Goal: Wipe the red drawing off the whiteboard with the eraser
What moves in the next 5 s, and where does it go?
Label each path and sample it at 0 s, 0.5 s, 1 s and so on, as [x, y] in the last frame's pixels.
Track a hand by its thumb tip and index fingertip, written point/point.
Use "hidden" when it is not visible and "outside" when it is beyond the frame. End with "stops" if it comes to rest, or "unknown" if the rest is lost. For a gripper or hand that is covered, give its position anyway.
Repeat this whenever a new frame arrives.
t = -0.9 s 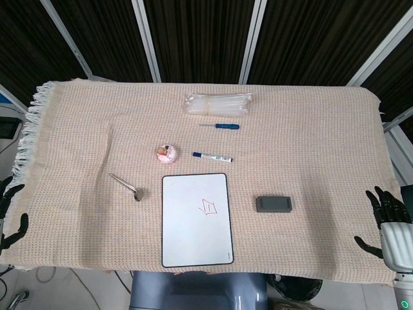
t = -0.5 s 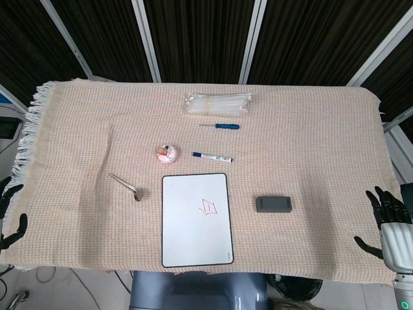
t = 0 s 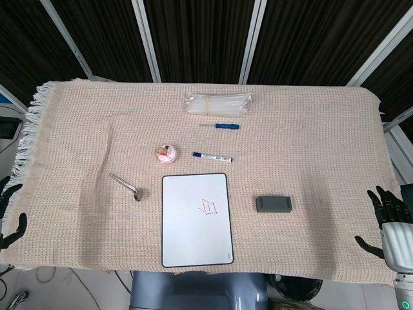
dark grey whiteboard eraser: [274, 204] [274, 204] [274, 204] [274, 204] [274, 204] [274, 204] [274, 204] [274, 204] [273, 204] [266, 200] [241, 197]
right robot hand: [356, 237]/[368, 191] [342, 242]/[347, 193] [323, 229]/[317, 183] [302, 221]/[294, 182] [282, 216]/[272, 183] [271, 212]/[264, 187] [270, 214]/[263, 191] [268, 212]/[263, 194] [267, 212]/[262, 194] [259, 208]/[255, 191] [235, 206]/[230, 188]

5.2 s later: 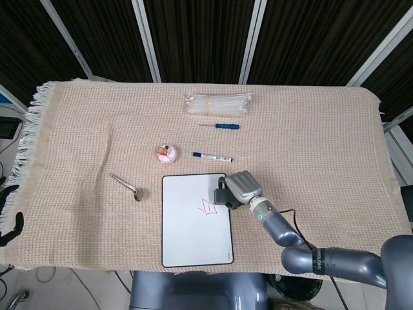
dark grey whiteboard eraser: [232, 196] [213, 196] [208, 201] [209, 214] [210, 216] [214, 196] [231, 189] [244, 192] [252, 197] stops
right robot hand: [226, 205]/[220, 187] [208, 204]/[201, 187] [202, 210]/[196, 193] [204, 222]/[197, 206] [205, 224]/[198, 208] [208, 203]/[203, 187] [224, 197]/[220, 180] [237, 201]/[232, 182] [247, 208]/[239, 187] [252, 209]/[239, 170] [284, 207]/[276, 162]

